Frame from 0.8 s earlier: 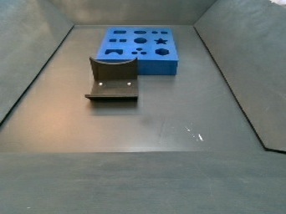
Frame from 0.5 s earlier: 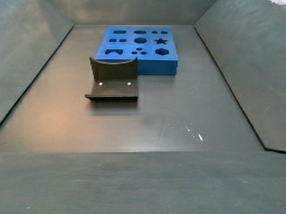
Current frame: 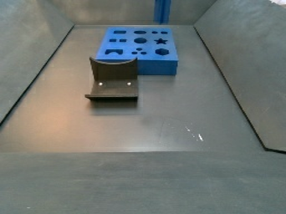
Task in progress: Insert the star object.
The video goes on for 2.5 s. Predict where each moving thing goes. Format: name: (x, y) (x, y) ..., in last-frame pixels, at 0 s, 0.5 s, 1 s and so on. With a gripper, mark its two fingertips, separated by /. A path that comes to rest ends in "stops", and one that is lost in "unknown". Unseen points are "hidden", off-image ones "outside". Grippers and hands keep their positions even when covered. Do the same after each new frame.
blue star-shaped peg: (163, 4) (164, 18) (165, 25) stops
robot gripper: outside (155, 14)/(173, 15) (157, 21)/(175, 22) (155, 19)/(172, 21) stops

